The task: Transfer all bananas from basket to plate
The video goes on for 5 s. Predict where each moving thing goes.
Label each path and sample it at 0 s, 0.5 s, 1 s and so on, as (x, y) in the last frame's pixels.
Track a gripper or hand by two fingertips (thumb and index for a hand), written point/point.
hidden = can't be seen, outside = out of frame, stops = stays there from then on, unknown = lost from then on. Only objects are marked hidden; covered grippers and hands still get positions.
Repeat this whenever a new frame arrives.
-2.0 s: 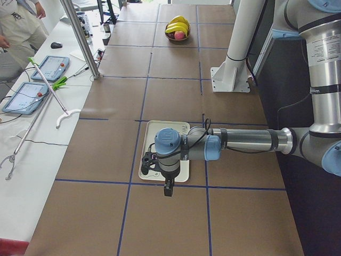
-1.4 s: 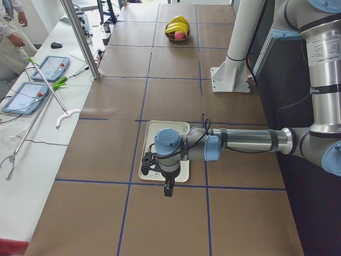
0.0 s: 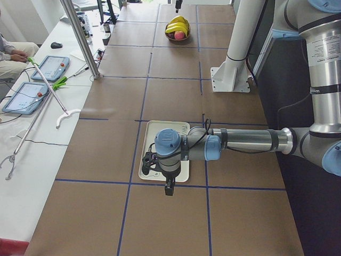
yellow banana: (178, 20) (178, 21) (178, 21) (178, 21) (178, 21) (176, 20) (171, 18) (166, 18) (163, 21) (160, 25) (161, 32)
hand on the left: (26, 58)/(27, 61) (18, 60)/(19, 64) (11, 63)/(11, 67) stops
robot's left gripper: (171, 191)/(174, 172) (172, 192)/(175, 173) (172, 193)/(175, 174) (172, 193)/(175, 174) (172, 193)/(175, 174) (172, 193)/(175, 174) (168, 185)/(172, 167) (147, 158)/(154, 142) (148, 131)/(152, 115) (157, 104)/(159, 90) (159, 78)/(158, 64)
robot's right gripper: (177, 14)/(180, 10) (179, 18)/(181, 14) (179, 20)/(181, 16) (179, 22)/(180, 18) (179, 22)/(180, 19) (178, 20)/(179, 18) (176, 16)/(176, 14) (169, 18)/(168, 16) (164, 20)/(164, 20) (162, 25)/(162, 25) (164, 34)/(164, 34)

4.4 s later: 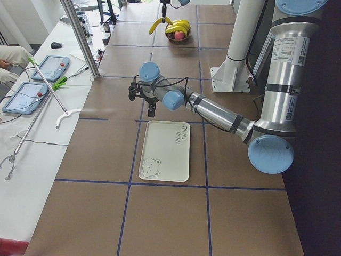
yellow banana: (160, 23) (161, 31) (163, 38) (166, 45) (169, 52) (171, 53) (172, 53) (172, 53) (172, 54) (172, 56) (170, 60)
robot's left gripper: (154, 111)/(156, 96) (159, 85)/(159, 70) (163, 66)/(160, 52) (169, 58)/(163, 45) (170, 56)/(163, 44) (169, 56)/(162, 44) (171, 57)/(165, 46) (172, 56)/(167, 49) (171, 55)/(168, 51) (170, 56)/(168, 52) (167, 64)/(164, 60)
robot's right gripper: (162, 23)/(162, 22) (163, 32)/(164, 32) (166, 39)/(166, 40) (170, 45)/(170, 46) (174, 47)/(174, 48) (177, 49)/(177, 50) (178, 48)/(178, 49) (178, 48)/(178, 49) (178, 48)/(178, 49) (179, 45)/(179, 48) (179, 42)/(178, 45)

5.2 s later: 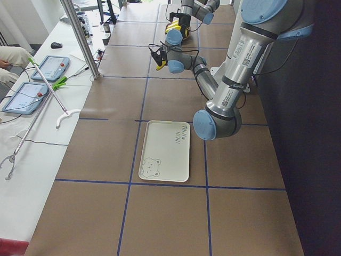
yellow banana: (168, 63) (168, 86) (168, 110) (165, 134) (160, 156) (159, 167) (159, 170) stops
hand on the left: (9, 63)/(9, 67) (9, 63)/(9, 67) (9, 63)/(9, 67) (9, 63)/(9, 67) (9, 63)/(9, 67) (11, 64)/(11, 68) (19, 68)/(20, 70) outside outside outside outside
hand on the right: outside outside outside outside outside outside (5, 44)/(7, 47) (13, 46)/(14, 50) (19, 48)/(21, 52) stops
robot's left gripper: (164, 70)/(161, 66) (164, 91)/(161, 87) (167, 118)/(165, 114) (160, 143)/(157, 139) (157, 160)/(155, 155) (156, 170)/(154, 165) (157, 174)/(153, 162) (152, 169)/(150, 153) (150, 164)/(149, 147) stops
robot's right gripper: (177, 41)/(177, 43) (172, 40)/(173, 40) (171, 40)/(171, 36) (175, 34)/(173, 29) (176, 32)/(174, 27) (176, 32)/(174, 27) (176, 32)/(173, 27) (176, 27)/(174, 22) (179, 21)/(177, 15) (182, 16)/(179, 12) (182, 16)/(180, 13)

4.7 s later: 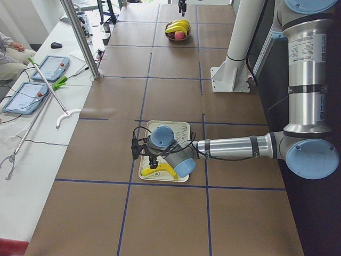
yellow banana: (180, 23) (180, 23) (180, 23) (180, 23) (180, 23) (180, 23) (180, 23) (179, 21) (178, 20) (172, 22) (167, 24)
robot's left gripper: (151, 164)/(149, 147) (152, 165)/(151, 148) (153, 165)/(152, 148) (153, 165)/(152, 148) (153, 165)/(152, 148) (153, 165)/(152, 148) (153, 165)/(152, 148) (153, 165)/(152, 148) (153, 165)/(152, 148) (153, 163)/(152, 146) (150, 151)/(151, 134)
robot's right gripper: (182, 16)/(180, 13) (182, 16)/(181, 13) (183, 18)/(182, 15) (184, 21)/(184, 18) (184, 23)/(184, 21) (184, 24)/(184, 22) (184, 24)/(184, 23) (183, 23)/(183, 22) (181, 17)/(181, 16) (177, 13)/(177, 12) (170, 15)/(170, 15)

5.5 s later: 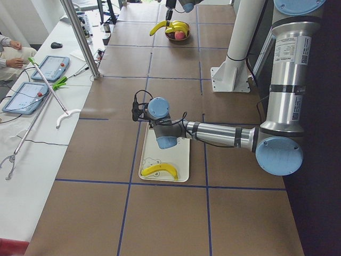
yellow banana: (161, 26) (162, 33) (164, 40) (165, 45) (168, 49) (170, 52) (170, 53) (170, 54) (170, 54) (170, 55) (170, 58)
hand on the right: (19, 45)/(21, 49) (18, 39)/(21, 42) (17, 32)/(20, 34) (19, 33)/(22, 35) (22, 38)/(25, 41) (21, 36)/(25, 39) (20, 35)/(24, 37) stops
robot's left gripper: (150, 125)/(151, 109) (148, 105)/(145, 89) (154, 84)/(150, 70) (158, 70)/(153, 56) (159, 62)/(153, 49) (163, 61)/(156, 49) (166, 61)/(160, 50) (165, 57)/(162, 52) (164, 56)/(162, 52) (165, 56)/(162, 53) (165, 59)/(162, 55)
robot's right gripper: (167, 24)/(166, 25) (166, 34)/(165, 34) (165, 40)/(165, 41) (167, 45)/(167, 46) (171, 50)/(170, 51) (174, 53)/(173, 53) (174, 53)/(174, 54) (174, 53)/(173, 54) (174, 53)/(173, 53) (175, 51)/(174, 52) (176, 44)/(175, 46)

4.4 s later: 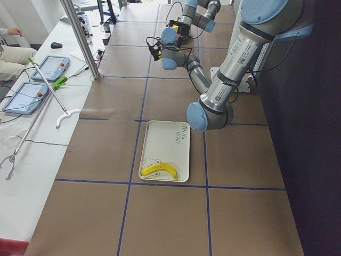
yellow banana: (170, 54) (170, 57) (170, 61) (166, 84) (164, 106) (162, 126) (161, 146) (160, 153) (160, 157) stops
robot's left gripper: (165, 56)/(162, 52) (165, 58)/(162, 54) (164, 66)/(162, 63) (160, 85)/(157, 81) (161, 111)/(160, 107) (164, 134)/(163, 130) (159, 151)/(158, 147) (156, 156)/(154, 151) (156, 159)/(154, 155) (156, 164)/(152, 149) (153, 143)/(151, 128)
robot's right gripper: (174, 51)/(174, 53) (176, 46)/(175, 48) (174, 37)/(174, 39) (171, 31)/(172, 31) (174, 27)/(174, 24) (178, 21)/(176, 16) (179, 18)/(176, 13) stops

